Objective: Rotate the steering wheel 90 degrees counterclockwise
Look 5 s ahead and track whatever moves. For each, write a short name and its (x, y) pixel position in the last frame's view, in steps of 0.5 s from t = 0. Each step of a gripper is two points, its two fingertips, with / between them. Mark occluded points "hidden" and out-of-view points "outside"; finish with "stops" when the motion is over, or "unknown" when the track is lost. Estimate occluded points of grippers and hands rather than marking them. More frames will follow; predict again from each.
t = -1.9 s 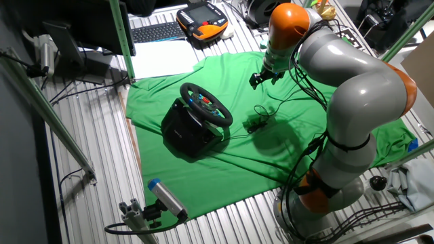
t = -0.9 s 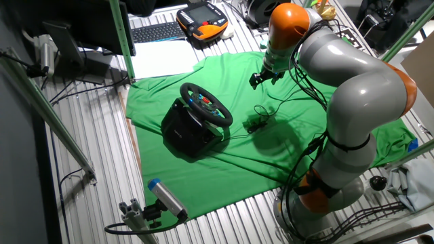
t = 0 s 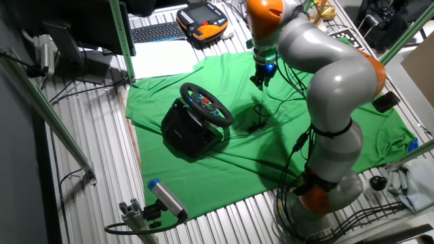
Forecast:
gripper: (259, 89)/(265, 85) (262, 87)/(262, 87) (262, 87)/(262, 87) (262, 87)/(262, 87) (261, 87)/(261, 87) (261, 87)/(261, 87) (261, 87)/(261, 87) (249, 83)/(249, 83) (240, 87)/(240, 87) (232, 92)/(232, 92) (223, 100)/(223, 100)

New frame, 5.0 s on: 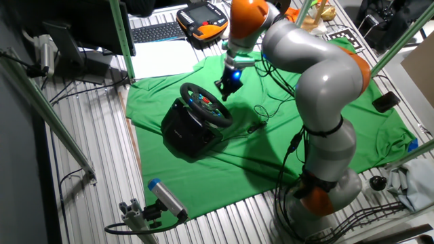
gripper: (223, 99)/(223, 99) (216, 104)/(216, 104) (216, 104)/(216, 104) (216, 104)/(216, 104) (216, 104)/(216, 104) (216, 108)/(216, 108) (217, 112)/(217, 112) (217, 114)/(217, 114) stops

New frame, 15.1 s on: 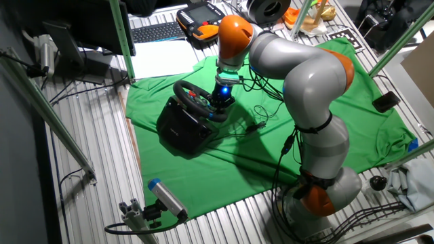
gripper: (217, 112)/(217, 112) (216, 112)/(216, 112) (218, 111)/(218, 111) (217, 110)/(217, 110) (216, 110)/(216, 110) (215, 108)/(215, 108) (217, 107)/(217, 107) (215, 107)/(215, 107) (214, 107)/(214, 107) (213, 106)/(213, 106) (216, 103)/(216, 103)

